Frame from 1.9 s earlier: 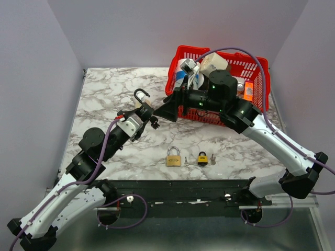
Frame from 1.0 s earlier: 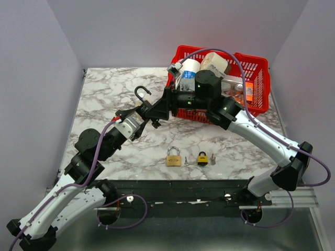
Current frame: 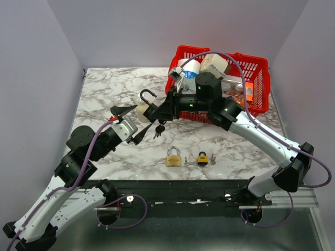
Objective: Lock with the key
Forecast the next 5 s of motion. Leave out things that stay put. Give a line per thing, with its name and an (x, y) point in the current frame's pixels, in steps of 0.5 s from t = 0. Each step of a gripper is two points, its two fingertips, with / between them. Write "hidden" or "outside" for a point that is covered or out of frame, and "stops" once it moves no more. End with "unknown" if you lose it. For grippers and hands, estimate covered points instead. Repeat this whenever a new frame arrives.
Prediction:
black padlock: (150, 107) (170, 148) (170, 150) (170, 152) (167, 151) (166, 152) (166, 157) (166, 151) (172, 142) (175, 136) (175, 134)
bunch of black-headed keys: (160, 129) (187, 159) (187, 163) (191, 161) (187, 161) (186, 161) (185, 165) (185, 161) (191, 145) (194, 138) (193, 135)
robot's left gripper: (138, 106)/(152, 123) (133, 129)/(139, 146) (152, 135)/(151, 147) (161, 140)/(159, 148) (161, 142)/(160, 148) (162, 144)/(160, 150) (162, 146)/(161, 149) (161, 145)/(161, 145) (162, 141)/(162, 142) (167, 138)/(167, 138) (167, 136)/(167, 136)
robot's right gripper: (151, 115)/(153, 113) (175, 151)/(174, 146) (176, 156)/(174, 153) (176, 159)/(175, 156) (174, 158)/(172, 156) (173, 157)/(172, 156) (174, 160)/(172, 158) (174, 158)/(172, 156) (183, 148)/(177, 137) (185, 152)/(179, 133) (178, 148)/(175, 139)

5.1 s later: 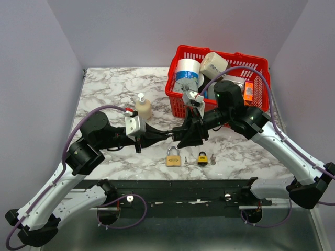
black padlock: (175, 134) (175, 134) (175, 135) (176, 133) (176, 133) (177, 130) (179, 127) (179, 134) (176, 146) (175, 148) (174, 148)
bunch of black-headed keys: (193, 134) (193, 135) (194, 134) (195, 133) (195, 132) (195, 129) (198, 125) (197, 132) (195, 149) (193, 150) (191, 152)
robot's left gripper: (168, 136)/(168, 136) (167, 134)/(168, 141) (165, 136)/(166, 141) (168, 137)/(168, 137) (170, 137)/(170, 137) (174, 133)/(174, 133) (177, 130)/(177, 130) (174, 137)/(174, 137) (171, 147)/(171, 147) (170, 148)/(170, 148) (168, 149)/(168, 149)
robot's right gripper: (177, 146)/(175, 139) (178, 145)/(176, 138) (178, 145)/(177, 138) (178, 144)/(177, 137) (178, 143)/(177, 136) (177, 142)/(175, 135) (177, 138)/(175, 130) (177, 145)/(175, 137) (176, 157)/(174, 149) stops

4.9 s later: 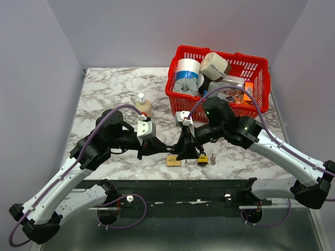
black padlock: (174, 149) (172, 147) (171, 146) (167, 139) (159, 121) (152, 108) (150, 106) (149, 106) (148, 108) stops
bunch of black-headed keys: (192, 152) (189, 153) (188, 153) (184, 147) (174, 134) (166, 125) (163, 121) (163, 123) (159, 124) (159, 124) (156, 123)
robot's left gripper: (168, 149)/(168, 149) (166, 147)/(166, 147) (164, 146)/(164, 146) (162, 128)/(166, 142) (146, 106)/(156, 109) (146, 109)/(154, 106) (149, 106)/(155, 102) (151, 106)/(155, 103) (149, 108)/(153, 105) (146, 105)/(149, 102) (146, 106)/(149, 103)
robot's right gripper: (176, 159)/(175, 149) (174, 156)/(173, 148) (174, 156)/(173, 146) (173, 152)/(173, 145) (160, 126)/(163, 120) (151, 117)/(155, 112) (148, 115)/(153, 110) (147, 115)/(152, 110) (146, 117)/(154, 107) (158, 119)/(162, 113) (155, 119)/(158, 114)

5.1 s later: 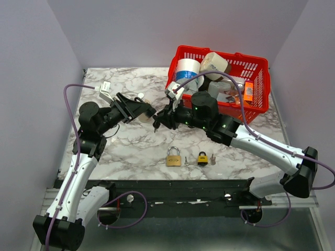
black padlock: (146, 108) (145, 106) (133, 103) (127, 116) (126, 124) (127, 135) (127, 144) (132, 154) (139, 155) (140, 158) (141, 158)
bunch of black-headed keys: (156, 123) (158, 122) (157, 131) (158, 159) (157, 171) (157, 161) stops
robot's left gripper: (145, 107)/(149, 103) (143, 106)/(147, 102) (130, 97)/(133, 91) (124, 114)/(130, 109) (124, 125)/(130, 119) (124, 132)/(131, 127) (126, 144)/(132, 138) (127, 159)/(135, 153) (132, 162)/(142, 158) (136, 161)/(146, 158) (136, 162)/(147, 161)
robot's right gripper: (155, 118)/(157, 114) (154, 115)/(154, 115) (157, 124)/(157, 124) (158, 152)/(158, 152) (156, 168)/(156, 168) (157, 158)/(157, 158) (156, 156)/(157, 156) (147, 147)/(160, 144) (152, 134)/(164, 125) (160, 132)/(172, 122) (163, 133)/(175, 123)

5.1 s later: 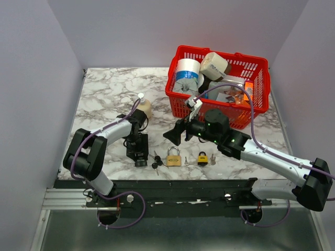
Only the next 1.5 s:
robot's left gripper: (137, 160)/(147, 159) (135, 153)/(152, 151) (133, 101)/(151, 103) (126, 102)/(144, 107)
robot's right gripper: (164, 133)/(176, 123) (163, 130)/(175, 118) (188, 103)/(204, 90) (233, 108)/(253, 103)

